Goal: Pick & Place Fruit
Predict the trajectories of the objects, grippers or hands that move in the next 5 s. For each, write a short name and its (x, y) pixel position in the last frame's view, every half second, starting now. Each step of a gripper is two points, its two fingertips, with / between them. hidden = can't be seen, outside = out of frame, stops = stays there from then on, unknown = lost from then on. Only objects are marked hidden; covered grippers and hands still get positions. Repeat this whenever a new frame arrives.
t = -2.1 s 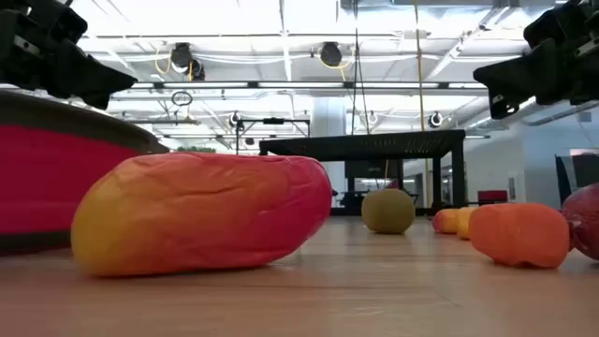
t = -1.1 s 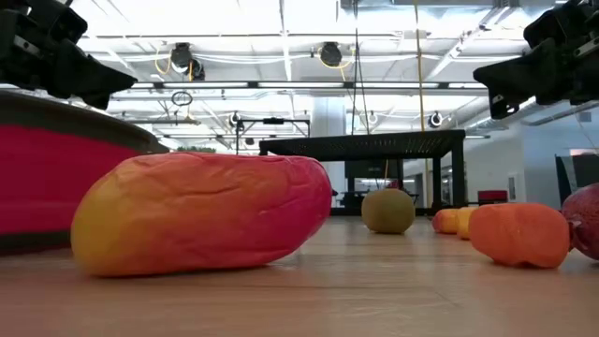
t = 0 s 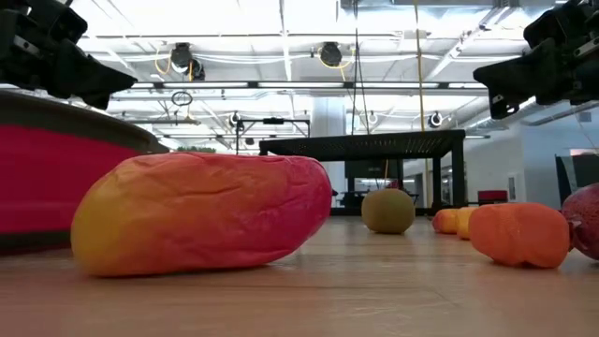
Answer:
robot's left gripper: (133, 82)/(132, 81) (133, 82)/(132, 81) (133, 82)/(132, 81) (133, 82)/(132, 81) (140, 44)/(139, 43) (157, 47)/(156, 45) (177, 51)/(176, 49) (166, 79)/(166, 76) (197, 55)/(197, 52) (85, 119)/(87, 117) (64, 117)/(65, 116)
robot's right gripper: (479, 111)/(479, 111) (474, 107)/(474, 107) (474, 103)/(474, 103) stops

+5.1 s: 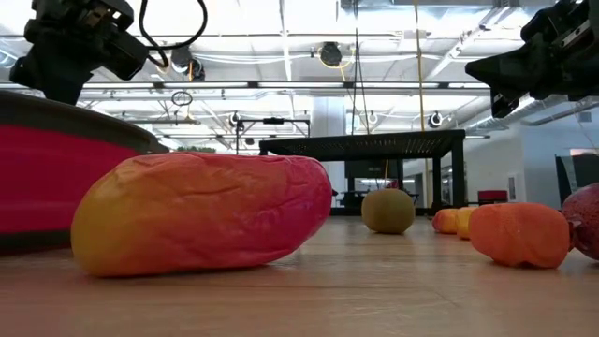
red collapsible bowl with grey rim: (51, 172) (51, 172) (51, 172) (51, 172) (51, 172) (51, 170) (50, 169) (91, 124) (143, 69) (195, 13) (272, 31)
robot's left gripper: (63, 117)/(65, 116) (68, 119)/(70, 118) (72, 124)/(79, 119) (65, 130)/(83, 112) (16, 138)/(29, 126) outside outside outside (22, 72)/(22, 72) (168, 36)/(168, 36) (253, 54)/(253, 54)

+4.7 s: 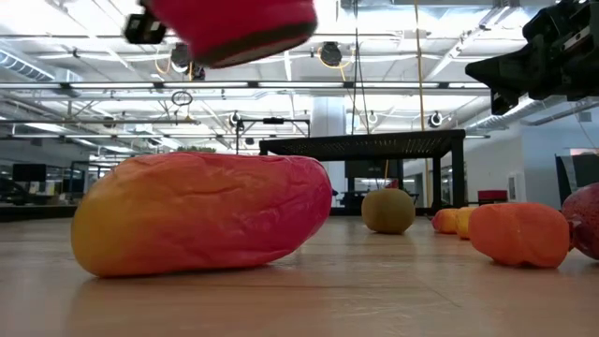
red collapsible bowl with grey rim: (236, 15) (296, 41) (309, 58) (308, 67) (307, 76) (311, 83) (315, 91) (320, 98) (321, 102) (322, 102) (328, 105)
robot's left gripper: (212, 40)/(212, 40) (269, 61)/(269, 61) (284, 73)/(284, 73) (281, 82)/(281, 82) (279, 87)/(279, 87) (279, 90)/(279, 90) (284, 103)/(284, 103) (288, 112)/(288, 112) (288, 113)/(288, 113) (288, 114)/(288, 114) (293, 119)/(293, 119)

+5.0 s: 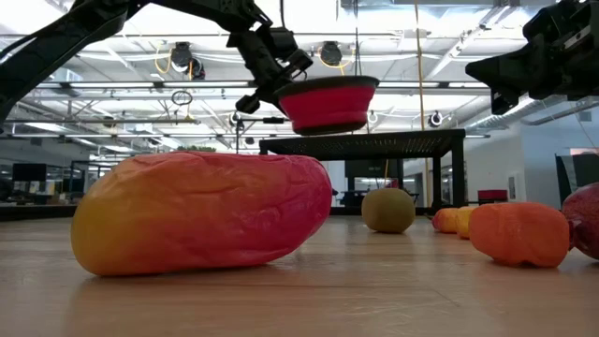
robot's left gripper: (293, 119)/(293, 119) (292, 122)/(292, 122) (289, 125)/(290, 124) (289, 126)/(295, 121) (289, 126)/(303, 114) (276, 130)/(292, 118) (272, 120)/(287, 107) (239, 79)/(254, 67) (239, 21)/(240, 2) (220, 75)/(211, 62) (216, 146)/(201, 145)

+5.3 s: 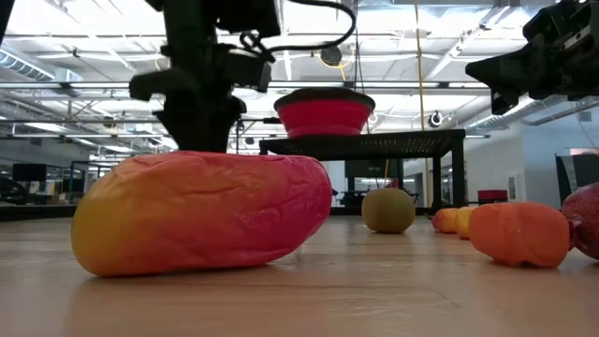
robot's left gripper: (217, 175)/(199, 178) (219, 189)/(196, 193) (228, 189)/(207, 192) (221, 190)/(198, 193) (216, 191)/(196, 193) (215, 192)/(189, 193) (223, 191)/(184, 196) (225, 204)/(187, 216) (214, 223)/(186, 231) (207, 192)/(186, 199) (263, 102)/(257, 82)

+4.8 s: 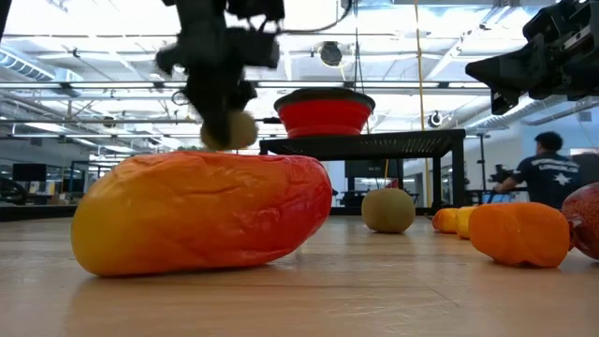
brown kiwi: (229, 131) (294, 11) hidden hidden hidden hidden (318, 4) (307, 33) (301, 55) (308, 60) (316, 74)
robot's left gripper: (236, 145)/(226, 141) (312, 18)/outside outside outside outside outside (324, 13)/outside (310, 43)/(319, 38) (303, 71)/(312, 67) (312, 58)/(322, 54) (322, 86)/(330, 86)

